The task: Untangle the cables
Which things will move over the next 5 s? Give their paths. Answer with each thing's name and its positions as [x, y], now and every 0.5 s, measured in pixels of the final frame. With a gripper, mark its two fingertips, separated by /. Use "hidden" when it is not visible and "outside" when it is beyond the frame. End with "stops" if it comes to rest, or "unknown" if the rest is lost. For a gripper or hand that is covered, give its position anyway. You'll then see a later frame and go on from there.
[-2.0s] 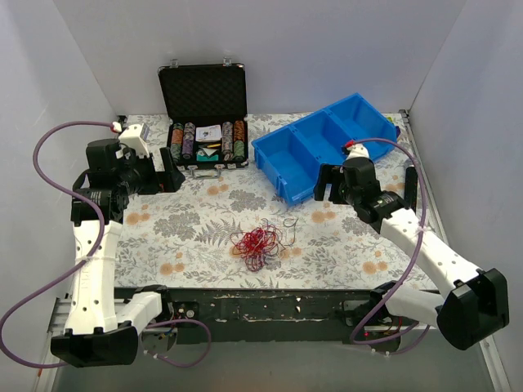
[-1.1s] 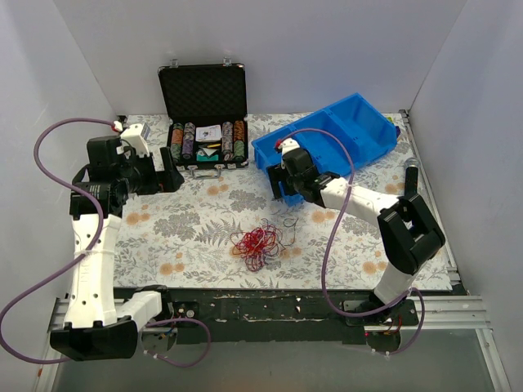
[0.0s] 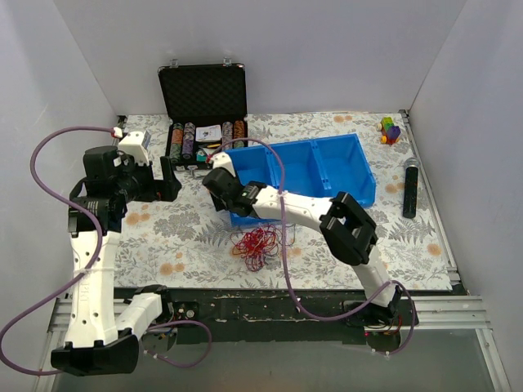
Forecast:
thin red cable: [257, 245] [257, 245] [257, 245] [257, 245] [257, 245] [257, 245] [257, 245] [256, 244] [254, 238] [251, 228] [248, 218]
robot's left gripper: [149, 183]/[181, 184] [157, 192]/[187, 198] [178, 203]/[198, 215] [172, 199]/[195, 208] [176, 202]/[198, 215] [215, 214]/[227, 230] [241, 234]/[250, 244] [251, 239]/[252, 240] [249, 220]/[250, 221] [240, 224]/[241, 225] [235, 183]/[236, 184]
robot's right gripper: [220, 199]/[232, 195] [227, 200]/[252, 191] [262, 247]/[281, 236] [238, 249]/[254, 238] [235, 244]/[245, 237] [261, 257]/[283, 245] [275, 249]/[298, 244] [275, 245]/[298, 241] [264, 247]/[287, 242] [261, 253]/[283, 247] [270, 252]/[270, 252]

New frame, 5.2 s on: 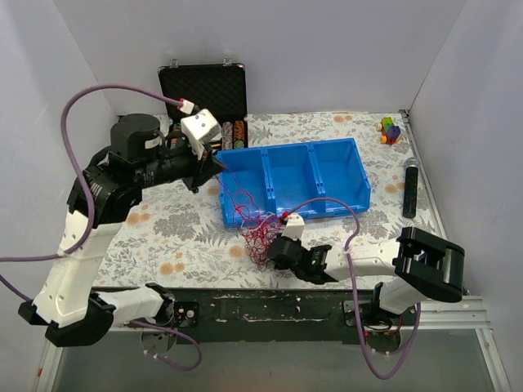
tangle of red, black and white cables: [263, 240] [275, 251] [274, 253] stops
thin red cable: [247, 214] [202, 173] [233, 201] [242, 204] [241, 204] [241, 204] [230, 181] [183, 154] [148, 140] [130, 134] [154, 143]
thin red cable: [261, 241] [276, 248] [275, 251] stops
robot's left gripper: [223, 165]/[224, 167] [162, 115]/[164, 116] [210, 160]/[212, 162] [225, 178]/[226, 180] [225, 184]/[225, 187] [226, 182]/[227, 184] [196, 140]/[197, 142] [114, 88]/[117, 90] [41, 59]/[46, 60] outside [61, 65]/[66, 67]
robot's right gripper: [275, 254]/[275, 254] [298, 260]/[298, 260] [288, 252]/[304, 249] [269, 238]/[285, 230] [259, 225]/[276, 214] [256, 219]/[256, 219] [283, 238]/[283, 238] [298, 255]/[298, 255] [301, 261]/[301, 261] [301, 261]/[301, 261] [291, 258]/[309, 252]

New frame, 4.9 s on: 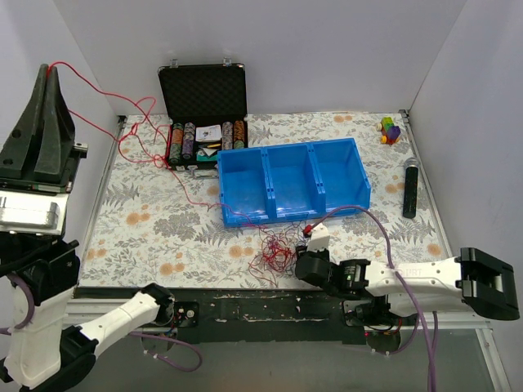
thin red cable: [145, 141] [177, 147] [186, 161] [187, 161] [184, 157] [151, 128] [169, 145] [224, 173] [248, 177] [251, 192] [251, 192]
robot's left gripper: [50, 61]/[56, 63] [116, 87]/[120, 89] [151, 109]/[154, 111] [149, 111]/[152, 113] [146, 112]/[149, 114] [94, 89]/[98, 91] [115, 99]/[119, 101] [213, 130]/[215, 132] [241, 148]/[242, 149] [236, 153]/[257, 173] [223, 155]/[243, 190]
robot's right gripper: [297, 262]/[309, 259] [279, 247]/[302, 236] [249, 242]/[268, 218] [219, 231]/[237, 203] [225, 206]/[225, 206] [265, 246]/[265, 246] [275, 248]/[275, 248] [279, 245]/[279, 245] [282, 239]/[282, 239] [282, 239]/[282, 239] [270, 231]/[270, 231]

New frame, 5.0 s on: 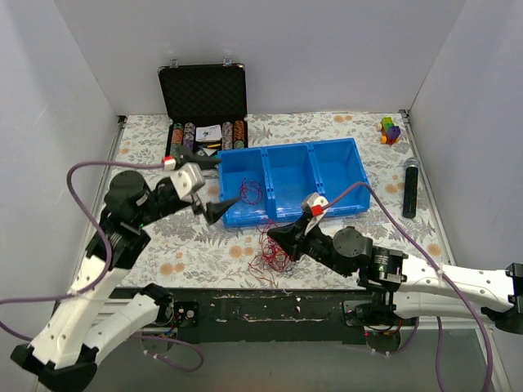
thin red cable: [273, 243] [252, 234] [244, 229] [244, 221] [241, 188] [242, 175] [251, 177] [254, 173] [249, 185] stops
robot's left gripper: [222, 160]/[241, 196] [233, 203]/[243, 238] [243, 208]/[247, 230] [248, 199]/[249, 201] [236, 173]/[237, 176] [217, 154]/[218, 156] [240, 166]/[242, 167] [247, 163]/[248, 164] [232, 173]/[247, 183] [254, 184]/[264, 207] [262, 236]/[267, 254]
robot's right gripper: [268, 230]/[268, 230] [239, 221]/[239, 221] [227, 221]/[227, 221] [238, 231]/[253, 213] [270, 253]/[289, 240] [265, 259]/[282, 247] [268, 247]/[283, 237] [284, 239]/[299, 230] [288, 238]/[305, 229] [288, 246]/[305, 239] [295, 244]/[311, 239]

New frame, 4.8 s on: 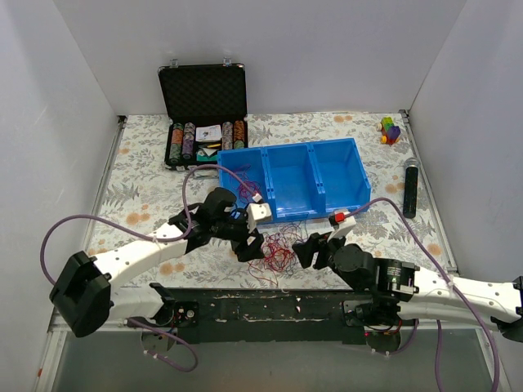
tangle of red, black and white cables: [274, 255] [274, 255] [273, 252] [252, 257] [251, 259] [250, 252] [247, 244] [244, 239] [252, 240] [264, 248] [262, 254]
robot's left gripper: [259, 236]/[264, 256] [269, 241]/[272, 249] [267, 236]/[267, 238] [254, 228]/[255, 230] [253, 226]/[253, 228] [253, 207]/[253, 209] [238, 162]/[239, 164] [234, 158]/[235, 161] [225, 150]/[226, 153] [190, 125]/[192, 127] [203, 147]/[204, 149]
robot's right gripper: [293, 245]/[310, 240] [295, 244]/[311, 239] [292, 243]/[309, 237] [270, 242]/[288, 232] [267, 235]/[286, 224] [259, 249]/[275, 236] [257, 248]/[273, 234] [245, 237]/[261, 225] [264, 242]/[264, 242] [283, 251]/[283, 251] [278, 244]/[290, 237]

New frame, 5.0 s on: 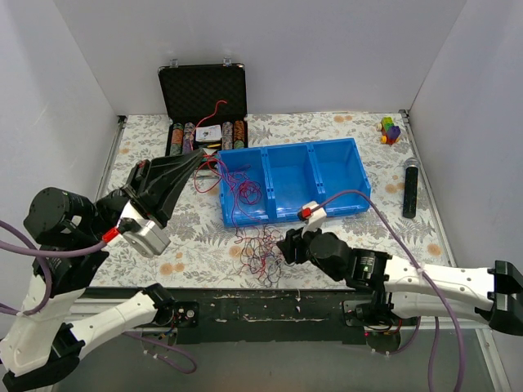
tangle of red, black and white cables: [261, 254] [263, 255] [263, 255] [262, 254] [262, 253] [261, 254] [259, 256] [257, 256] [255, 255] [248, 249] [241, 243]
robot's left gripper: [205, 150]/[207, 152] [213, 159]/[214, 162] [218, 170]/[219, 172] [214, 173]/[215, 176] [208, 184]/[211, 190] [208, 188]/[212, 196] [239, 206]/[243, 238] [269, 208]/[271, 241] [283, 221]/[283, 223] [272, 193]/[272, 195] [260, 183]/[260, 185]
robot's right gripper: [277, 242]/[290, 235] [258, 214]/[274, 200] [238, 196]/[254, 178] [242, 190]/[242, 190] [282, 177]/[282, 177] [283, 171]/[283, 171] [282, 146]/[282, 146] [266, 150]/[266, 150] [253, 157]/[253, 157] [262, 192]/[284, 171] [264, 230]/[285, 211]

